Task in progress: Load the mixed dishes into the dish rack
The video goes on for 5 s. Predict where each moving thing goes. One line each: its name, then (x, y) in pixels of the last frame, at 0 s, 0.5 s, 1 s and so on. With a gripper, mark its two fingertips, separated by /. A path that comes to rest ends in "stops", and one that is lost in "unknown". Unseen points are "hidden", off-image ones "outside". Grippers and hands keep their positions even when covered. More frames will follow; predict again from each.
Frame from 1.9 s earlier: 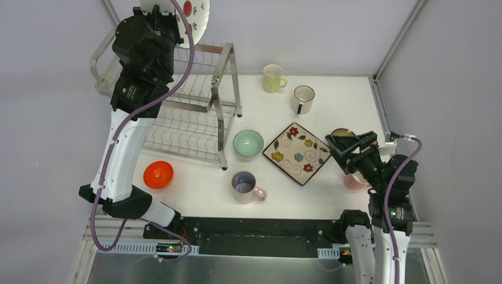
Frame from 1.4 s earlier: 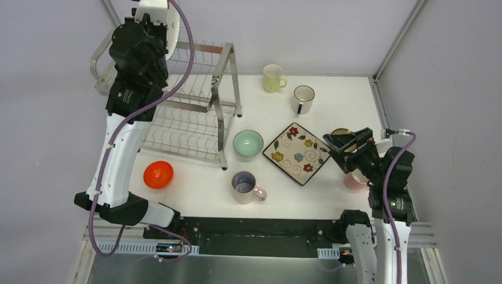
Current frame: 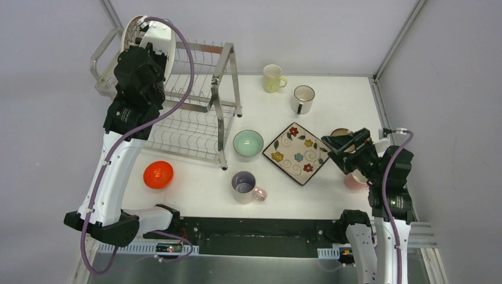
robot's left gripper: (143, 53)/(147, 53) (136, 51)/(153, 54) (144, 57)/(172, 61) (162, 79)/(190, 87) (198, 122)/(217, 131) (197, 139)/(215, 149) (194, 138)/(213, 147) (194, 137)/(213, 146) (194, 137)/(212, 145) (192, 133)/(211, 142) (191, 127)/(210, 136)
robot's right gripper: (323, 137)/(329, 152) (323, 138)/(329, 152) (320, 141)/(327, 156) (312, 142)/(320, 156) (302, 148)/(314, 161) (312, 155)/(326, 168) (315, 160)/(324, 170) (313, 161)/(322, 171) (309, 159)/(315, 166) (310, 162)/(311, 163) (314, 157)/(314, 157)

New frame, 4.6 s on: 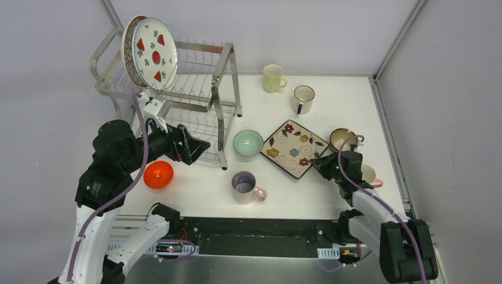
square floral plate: (294, 149) (299, 149) (303, 148) (307, 148) (306, 148) (306, 146) (306, 145) (306, 147) (307, 145) (310, 139) (313, 133)
robot's left gripper: (192, 132)/(210, 141) (191, 125)/(210, 134) (199, 116)/(217, 125) (200, 107)/(217, 116) (204, 106)/(221, 113) (209, 100)/(225, 107) (245, 101)/(260, 110) (272, 113)/(288, 120) (279, 123)/(295, 129) (281, 123)/(299, 128) (277, 114)/(293, 114)
robot's right gripper: (311, 160)/(311, 160) (314, 157)/(314, 157) (321, 154)/(321, 154) (326, 152)/(326, 152) (326, 151)/(326, 151) (327, 147)/(327, 147) (326, 149)/(326, 149) (326, 150)/(326, 150) (328, 149)/(328, 149) (332, 143)/(332, 143) (337, 137)/(337, 137)

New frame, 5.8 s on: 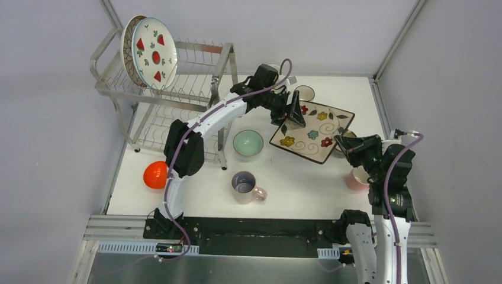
square floral plate: (312, 132) (313, 129) (314, 125) (313, 126) (315, 130) (318, 132) (318, 128) (310, 114) (306, 98) (299, 77) (281, 50)
robot's left gripper: (296, 127)/(307, 123) (300, 114)/(305, 112) (303, 106)/(306, 105) (302, 109)/(302, 108) (301, 111)/(302, 111) (306, 115)/(306, 115) (305, 108)/(306, 108) (297, 97)/(298, 97) (293, 82)/(294, 82) (286, 63)/(287, 63) (272, 31)/(273, 31)
robot's right gripper: (337, 137)/(337, 137) (338, 145)/(338, 145) (337, 143)/(337, 143) (336, 144)/(336, 144) (332, 142)/(333, 145) (328, 139)/(330, 146) (331, 132)/(336, 143) (331, 133)/(336, 143) (332, 135)/(337, 147) stops

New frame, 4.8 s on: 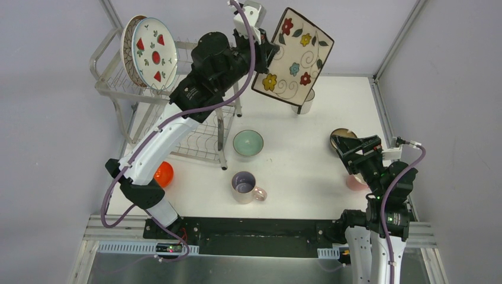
square floral plate: (293, 57) (259, 34) (225, 11) (208, 5) (199, 22) (188, 35) (177, 46) (174, 50) stops
robot's left gripper: (278, 42)/(279, 43) (257, 3)/(258, 4) outside outside outside (175, 10)/(176, 10) (158, 20)/(159, 21) (166, 27)/(167, 27) (166, 27)/(167, 28) (167, 30)/(168, 31) (157, 31)/(166, 35)

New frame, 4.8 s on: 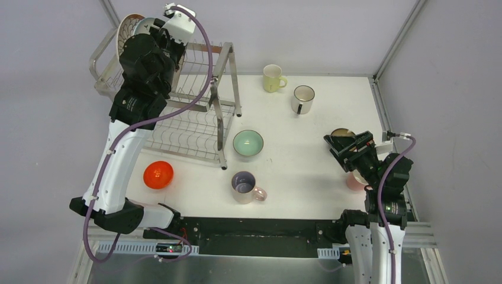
robot's left gripper: (161, 31)/(169, 35) (148, 27)/(163, 33) (145, 28)/(161, 33) (142, 35)/(163, 39) (143, 43)/(169, 48) (143, 45)/(169, 50) (152, 50)/(175, 55) (162, 55)/(165, 56) (158, 53)/(160, 53) stops

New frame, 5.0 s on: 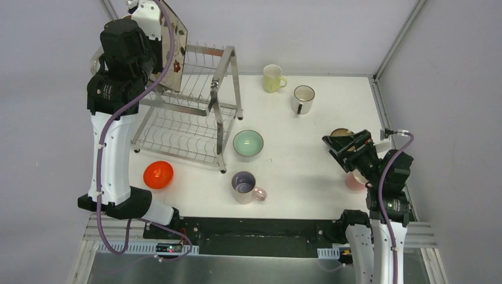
robot's left gripper: (156, 51)/(159, 51) (151, 58)/(167, 60) (146, 58)/(170, 61) (150, 73)/(182, 80) (170, 124)/(195, 131) (183, 154)/(204, 158) (188, 159)/(209, 164) stops
robot's right gripper: (324, 137)/(330, 149) (324, 137)/(330, 149) (322, 137)/(328, 150) (302, 142)/(311, 153) (279, 143)/(294, 148) (268, 141)/(281, 144) (258, 140)/(269, 138) (256, 154)/(259, 142) (255, 161)/(255, 150) (249, 151)/(249, 151) (247, 150)/(247, 149)

